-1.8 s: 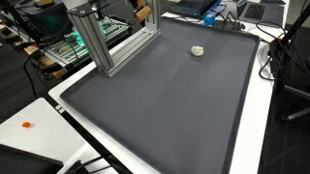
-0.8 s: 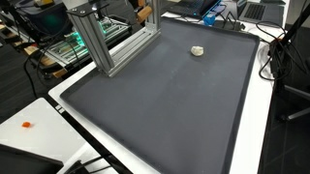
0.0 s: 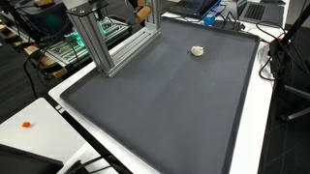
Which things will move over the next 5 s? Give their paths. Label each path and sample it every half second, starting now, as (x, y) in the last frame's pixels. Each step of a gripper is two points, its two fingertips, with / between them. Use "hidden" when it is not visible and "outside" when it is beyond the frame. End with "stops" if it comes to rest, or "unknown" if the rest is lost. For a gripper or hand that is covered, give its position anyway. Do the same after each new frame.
wooden dough roller: (142, 7) (144, 5) (160, 3) (176, 1) (180, 3) (189, 18) (195, 33) (199, 41) (200, 42) (197, 40) (194, 40)
black robot gripper: outside outside outside outside outside outside (190, 20)/(196, 17) (195, 27)/(202, 23) (196, 28)/(203, 25) (194, 27)/(200, 24) (192, 27)/(198, 24)

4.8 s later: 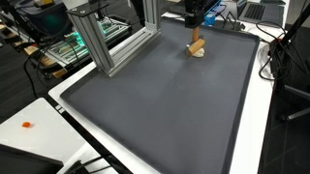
wooden dough roller: (195, 40) (194, 40) (194, 40) (197, 41) (201, 41) (206, 41) (205, 41) (201, 40) (196, 40) (195, 39) (198, 40)
black robot gripper: (192, 27)/(199, 24) (191, 28)/(196, 24) (192, 28)/(196, 24) (195, 28)/(199, 25) (198, 29)/(202, 25) (201, 30)/(205, 26) (201, 29)/(205, 26) (198, 28)/(202, 25) (194, 27)/(198, 23) (192, 27)/(197, 23) (194, 27)/(200, 24)

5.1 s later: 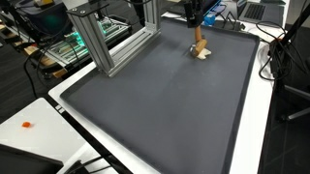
wooden dough roller: (199, 40) (203, 41) (205, 42) (205, 42) (202, 41) (197, 40) (193, 39) stops
black robot gripper: (195, 28)/(200, 24) (198, 28)/(204, 25) (200, 29)/(206, 26) (201, 29)/(207, 26) (199, 28)/(205, 25) (194, 27)/(200, 23) (191, 26)/(197, 22) stops

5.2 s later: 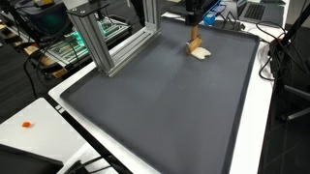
wooden dough roller: (194, 38) (194, 38) (196, 31) (191, 16) (177, 4) (161, 1) (151, 2) (147, 3) (143, 4) (141, 6) (140, 7)
black robot gripper: (192, 26)/(198, 22) (192, 25)/(198, 22) (194, 17)/(200, 14) outside outside outside outside outside outside outside outside

